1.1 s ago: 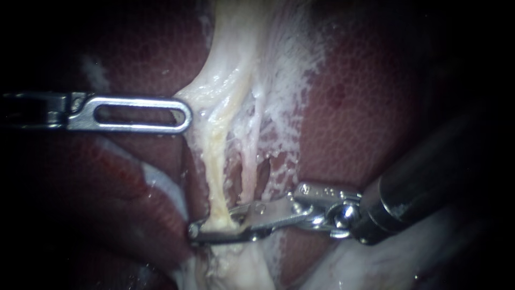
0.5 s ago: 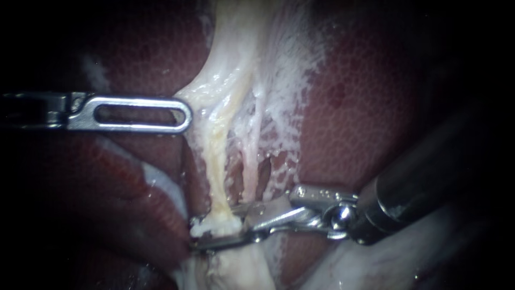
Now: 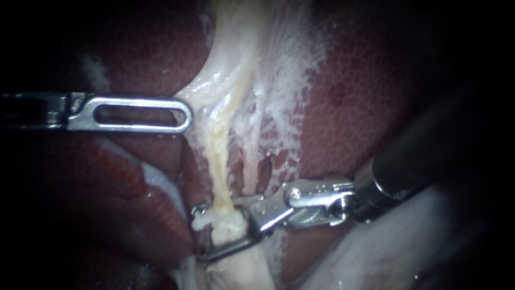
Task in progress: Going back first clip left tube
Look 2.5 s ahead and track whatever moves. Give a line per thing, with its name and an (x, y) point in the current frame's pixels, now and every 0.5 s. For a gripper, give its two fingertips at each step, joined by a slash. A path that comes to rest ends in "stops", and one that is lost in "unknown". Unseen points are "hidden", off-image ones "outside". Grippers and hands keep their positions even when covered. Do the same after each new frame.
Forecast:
yellowish tube (cystic duct): (218, 168) (219, 167) (220, 167) (220, 168) (222, 168) (240, 170)
white surgical clip: (218, 219) (222, 218) (222, 219) (222, 219) (224, 220) (230, 222)
left gripper: (192, 113)/(192, 118) (192, 113)/(192, 118) (192, 113)/(192, 118) (192, 113)/(192, 118) (194, 114)/(194, 119) (218, 134)/(218, 139)
right gripper: (193, 211)/(199, 259) (195, 205)/(201, 255) (233, 188)/(240, 240) (297, 148)/(304, 206) (316, 137)/(323, 196) (317, 137)/(324, 196)

